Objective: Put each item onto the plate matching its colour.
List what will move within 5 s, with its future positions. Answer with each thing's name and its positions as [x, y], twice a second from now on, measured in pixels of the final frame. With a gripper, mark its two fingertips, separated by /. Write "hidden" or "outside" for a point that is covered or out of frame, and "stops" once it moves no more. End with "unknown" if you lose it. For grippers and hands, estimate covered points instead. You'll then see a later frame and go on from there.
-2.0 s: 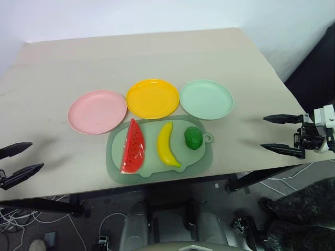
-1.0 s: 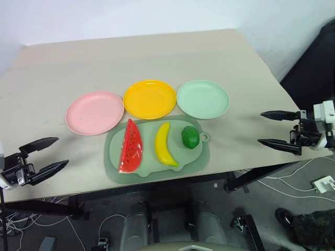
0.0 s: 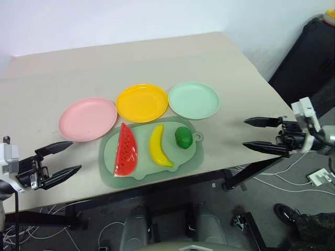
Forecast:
green lime: [184, 138] [184, 138] [183, 138] [187, 130] [196, 111] [203, 99] [201, 98] [205, 88] stops
left gripper: [82, 166]/[73, 142] [82, 166]/[73, 143] [82, 167]/[73, 144] [83, 167]/[75, 144] [87, 165]/[78, 143] [87, 162]/[80, 138] [77, 152]/[72, 124] [76, 147]/[75, 117] [79, 149]/[77, 119] [81, 147]/[80, 118] [82, 145]/[81, 116]
right gripper: [242, 144]/[243, 121] [212, 143]/[218, 126] [181, 142]/[193, 130] [173, 134]/[187, 125] [184, 112]/[197, 107] [189, 100]/[202, 95] [175, 102]/[190, 92] [146, 132]/[163, 124] [143, 138]/[160, 131] [143, 143]/[156, 139] [150, 148]/[162, 142]

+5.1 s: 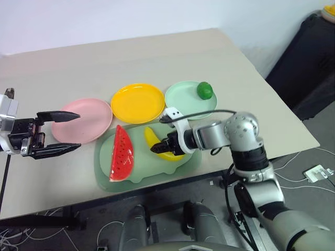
yellow banana: [159, 147] [156, 108] [150, 110] [147, 109] [145, 107] [141, 103] [144, 103] [145, 103] [147, 103] stops
red watermelon slice: [121, 155] [121, 155] [121, 153] [120, 153] [120, 153] [120, 153] [123, 151] [124, 150] [125, 150] [125, 149] [112, 135]
left gripper: [82, 145]/[81, 116] [83, 145]/[82, 117] [85, 148]/[84, 120] [99, 142]/[97, 116] [119, 126]/[111, 108] [128, 119]/[111, 114] [130, 127]/[115, 130] [136, 141]/[119, 142] [134, 148]/[118, 148] [135, 147]/[118, 147] [122, 133]/[107, 134]
right gripper: [151, 150]/[163, 142] [146, 108]/[157, 104] [145, 85]/[159, 85] [186, 97]/[195, 80] [201, 107]/[205, 85] [213, 118]/[211, 92] [207, 119]/[207, 93] [204, 118]/[203, 91] [202, 116]/[202, 90] stops

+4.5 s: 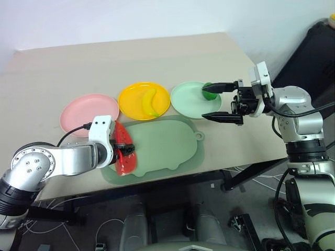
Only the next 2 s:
red watermelon slice: [125, 149] [112, 135] [100, 120] [90, 109] [93, 110]
left gripper: [135, 147]/[118, 147] [122, 133]/[107, 134] [110, 119]/[95, 120] [100, 106]/[85, 107] [95, 90]/[80, 93]

